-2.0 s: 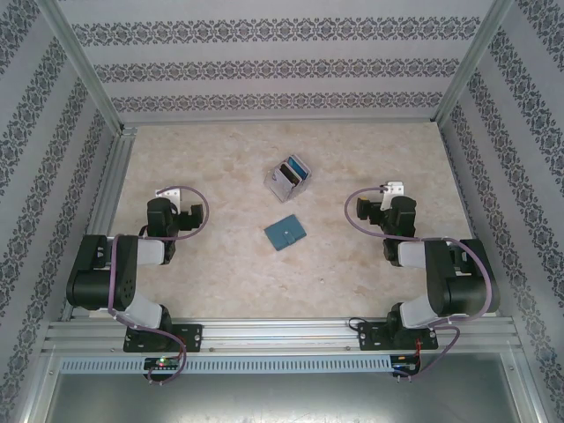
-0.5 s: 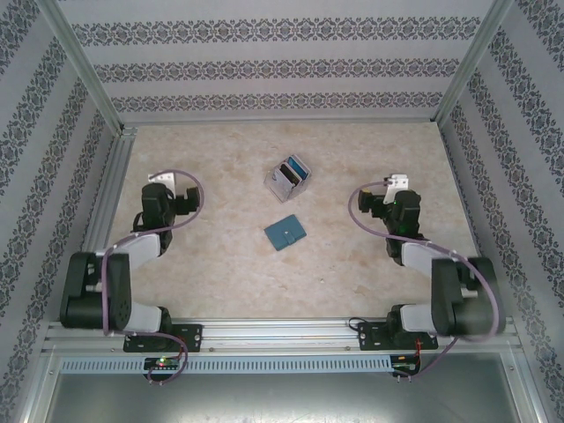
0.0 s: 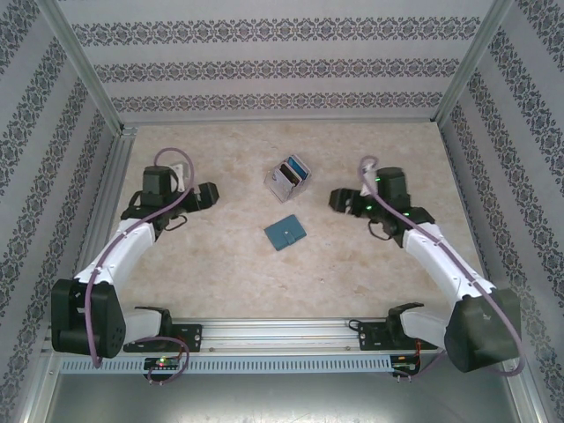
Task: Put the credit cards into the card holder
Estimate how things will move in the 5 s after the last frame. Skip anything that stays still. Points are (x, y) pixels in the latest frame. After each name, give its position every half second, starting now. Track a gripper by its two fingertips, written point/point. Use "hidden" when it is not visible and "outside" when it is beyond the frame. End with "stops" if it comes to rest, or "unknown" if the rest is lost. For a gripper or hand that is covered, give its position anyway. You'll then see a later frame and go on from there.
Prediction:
teal card holder wallet: (285, 233) (285, 233) (285, 232) (285, 232) (290, 223) (293, 214) (292, 195) (283, 186) (280, 185) stops
robot's left gripper: (188, 197)/(215, 191) (221, 224)/(246, 220) (221, 222)/(246, 217) (222, 221)/(248, 215) (235, 215)/(256, 208) (249, 212)/(264, 201) (262, 203)/(269, 189) (265, 198)/(268, 184) stops
robot's right gripper: (331, 197)/(351, 200) (288, 238)/(303, 234) (279, 235)/(292, 230) (288, 234)/(288, 234) (285, 199)/(285, 199) (288, 190)/(289, 190) (289, 165)/(289, 165) (284, 155)/(284, 155) stops

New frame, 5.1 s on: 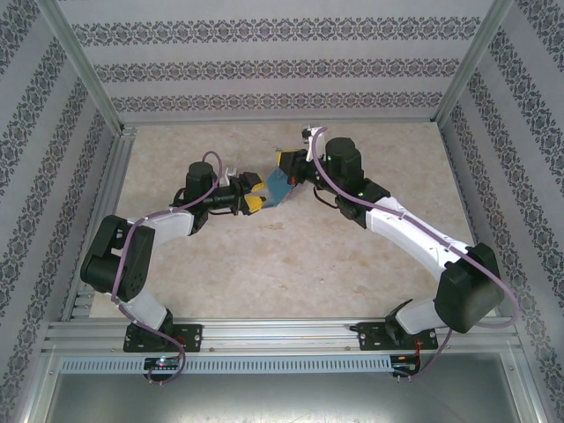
teal card holder wallet: (278, 187) (279, 183) (268, 206) (259, 225) (258, 229) (257, 232) stops
robot's left gripper: (266, 199)/(268, 184) (267, 203)/(269, 188) (262, 192)/(263, 191) (246, 223)/(247, 223) (243, 218)/(244, 218) (237, 222)/(238, 222) (219, 237)/(232, 229) (236, 228)/(246, 219) (244, 223)/(250, 218) (249, 221)/(249, 221) (240, 215)/(240, 215)
robot's right gripper: (279, 155)/(279, 155) (279, 152)/(279, 152) (280, 164)/(281, 164) (282, 220)/(288, 220) (273, 197)/(280, 199) (251, 228)/(258, 231) (250, 231)/(257, 233) (257, 231)/(264, 231) (258, 230)/(265, 230) (258, 230)/(265, 230) (261, 225)/(268, 226)

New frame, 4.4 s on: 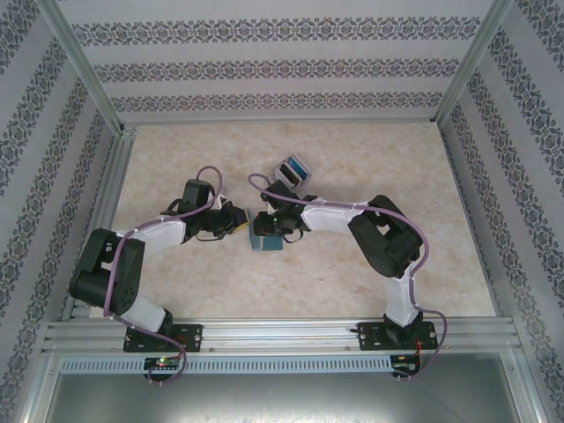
teal card holder wallet: (265, 234) (261, 234) (257, 234) (256, 235) (267, 231) (268, 231) (269, 234) (273, 236) (279, 240) (282, 242) (283, 243)
robot's left gripper: (248, 222)/(249, 221) (243, 218)/(243, 218) (236, 210)/(236, 210) (233, 228)/(234, 228) (225, 249)/(227, 248) (223, 197)/(231, 192) (242, 215)/(249, 208) (248, 241)/(255, 233) (264, 256)/(273, 250) (266, 255)/(275, 248) (255, 242)/(264, 234)
robot's right gripper: (258, 230)/(265, 230) (260, 228)/(266, 229) (280, 202)/(287, 204) (251, 224)/(257, 225) (257, 221)/(264, 222) (258, 226)/(264, 224) (258, 228)/(262, 227) (264, 218)/(269, 217) (278, 222)/(284, 221) (284, 246)/(290, 246) (286, 250)/(292, 250)

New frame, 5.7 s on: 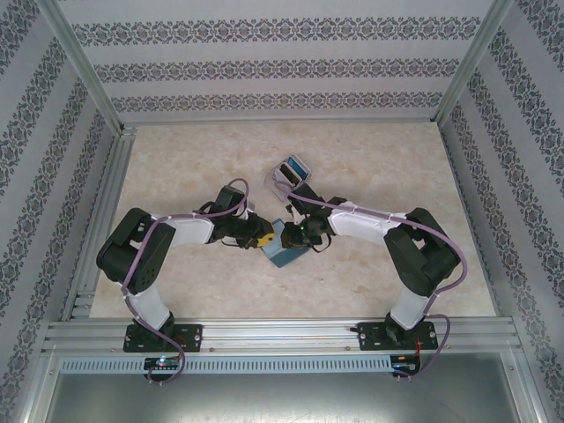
clear plastic card stand with cards: (288, 178) (288, 178) (288, 178) (288, 178) (288, 178) (286, 179) (280, 182) stops
black credit card: (298, 167) (298, 167) (298, 167) (298, 167) (298, 168) (297, 168) (291, 170) (290, 169) (297, 160) (305, 152) (296, 171)
robot's right gripper: (286, 245)/(292, 245) (309, 181)/(318, 183) (302, 159)/(315, 161) (289, 160)/(302, 162) (302, 160)/(315, 161) (291, 167)/(303, 169) (286, 169)/(298, 170) (284, 168)/(295, 169) (291, 165)/(295, 166) (301, 157)/(301, 157) (301, 174)/(301, 174)

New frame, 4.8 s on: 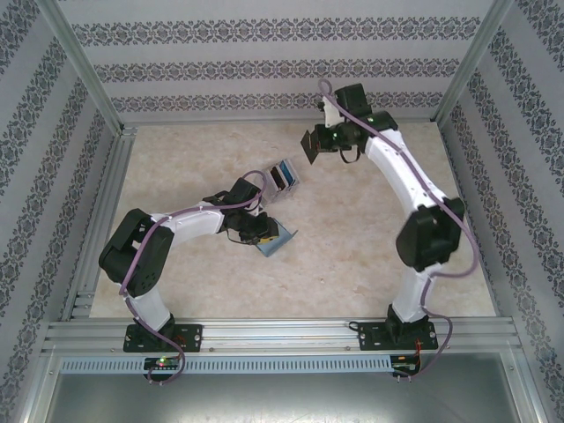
teal card holder wallet: (275, 238) (275, 238) (278, 242) (280, 247) stops
black credit card: (309, 146) (275, 209) (288, 235) (295, 238) (296, 240) (291, 249) stops
robot's left gripper: (272, 239)/(278, 236) (258, 241)/(263, 238) (256, 238)/(261, 235) (266, 230)/(272, 227) (259, 247)/(264, 245) stops
robot's right gripper: (313, 144)/(313, 144) (279, 205)/(280, 205) (289, 234)/(289, 234) (300, 238)/(301, 238) (295, 233)/(296, 233) (297, 251)/(298, 251) stops

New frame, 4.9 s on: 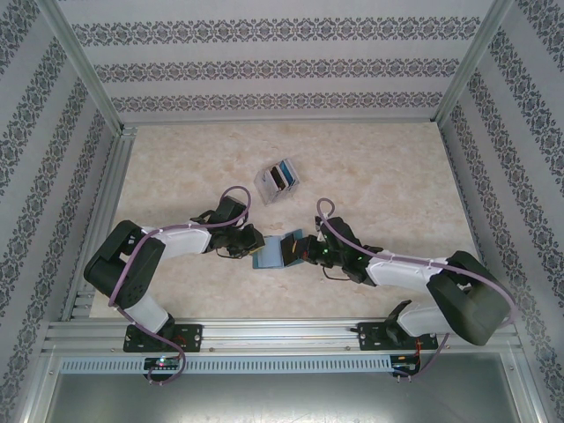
black credit card: (290, 249) (290, 252) (289, 252) (288, 252) (285, 247) (278, 249) (273, 251) (271, 252) (269, 253) (266, 254) (264, 255)
robot's left gripper: (259, 248)/(263, 245) (259, 247)/(263, 245) (259, 247)/(263, 245) (259, 247)/(263, 245) (259, 248)/(263, 245) (258, 247)/(262, 245) (257, 247)/(260, 246) (256, 248)/(258, 247) (254, 250)/(257, 249) (249, 250)/(256, 247) (235, 254)/(245, 248)
robot's right gripper: (294, 248)/(294, 248) (294, 250)/(294, 250) (293, 250)/(294, 250) (294, 250)/(294, 250) (290, 247)/(290, 247) (285, 248)/(285, 248) (279, 251)/(281, 252) (280, 249)/(288, 250) (282, 255)/(283, 255) (276, 256)/(277, 256) (277, 255)/(278, 255)

